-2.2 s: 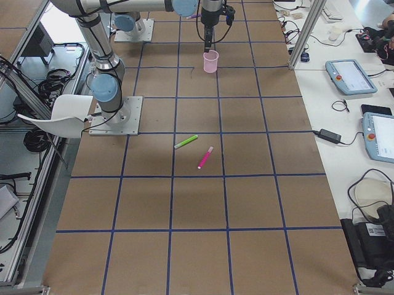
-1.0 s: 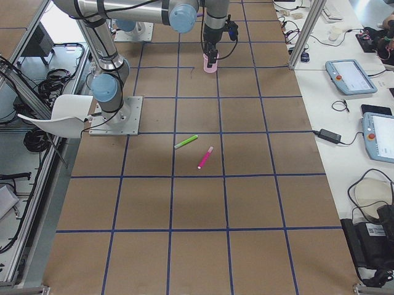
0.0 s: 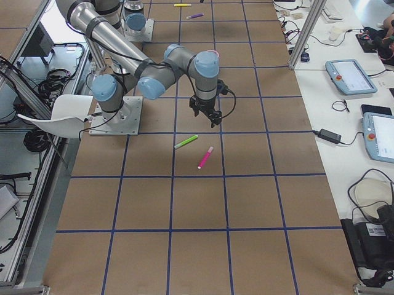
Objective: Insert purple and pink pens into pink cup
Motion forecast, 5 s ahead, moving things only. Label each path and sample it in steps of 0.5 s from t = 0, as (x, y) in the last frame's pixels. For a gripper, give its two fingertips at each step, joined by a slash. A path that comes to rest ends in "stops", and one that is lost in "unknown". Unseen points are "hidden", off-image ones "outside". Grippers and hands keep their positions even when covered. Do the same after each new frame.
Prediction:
pink pen: (206, 158) (206, 158) (206, 158) (206, 158) (206, 158) (205, 158) (203, 156) (201, 153) (206, 139) (208, 111) (209, 82)
robot's left gripper: outside/(200, 2) (198, 5)/(201, 11) (198, 8)/(201, 13) (197, 9)/(200, 15) (198, 11)/(201, 16) (198, 12)/(200, 17) (198, 14)/(198, 16) (198, 13)/(198, 15) (199, 11)/(200, 13) (199, 10)/(200, 11) (198, 8)/(199, 9)
robot's right gripper: (197, 115)/(213, 126) (195, 142)/(212, 149) (194, 155)/(212, 160) (193, 158)/(210, 164) (194, 163)/(210, 168) (195, 167)/(206, 170) (196, 169)/(200, 170) (193, 163)/(197, 164) (203, 144)/(207, 145) (214, 104)/(218, 105) (213, 71)/(217, 72)

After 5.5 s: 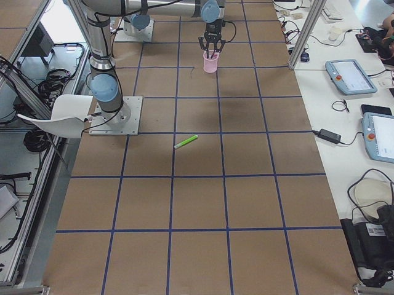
robot's left gripper: (199, 6)/(199, 7) (201, 7)/(201, 8) (209, 11)/(209, 12) (210, 11)/(211, 12) (212, 8)/(213, 9) (216, 6)/(216, 7) (219, 9)/(219, 9) (221, 24)/(222, 25) (220, 36)/(221, 37) (219, 40)/(220, 41) (218, 40)/(220, 41)
robot's right gripper: (207, 57)/(211, 58) (204, 52)/(207, 52) (202, 53)/(206, 54) (204, 53)/(207, 54) (205, 51)/(212, 52) (210, 48)/(222, 55) (216, 45)/(220, 57) (220, 42)/(220, 54) (217, 44)/(215, 56) stops

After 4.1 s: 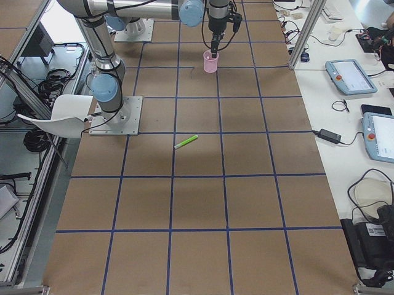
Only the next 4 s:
robot's left gripper: (220, 37)/(221, 38) (218, 40)/(220, 41) (219, 40)/(220, 41) (219, 40)/(220, 41) (217, 41)/(218, 43) (216, 42)/(218, 43) (216, 41)/(219, 44) (222, 26)/(227, 31) (219, 4)/(221, 12)

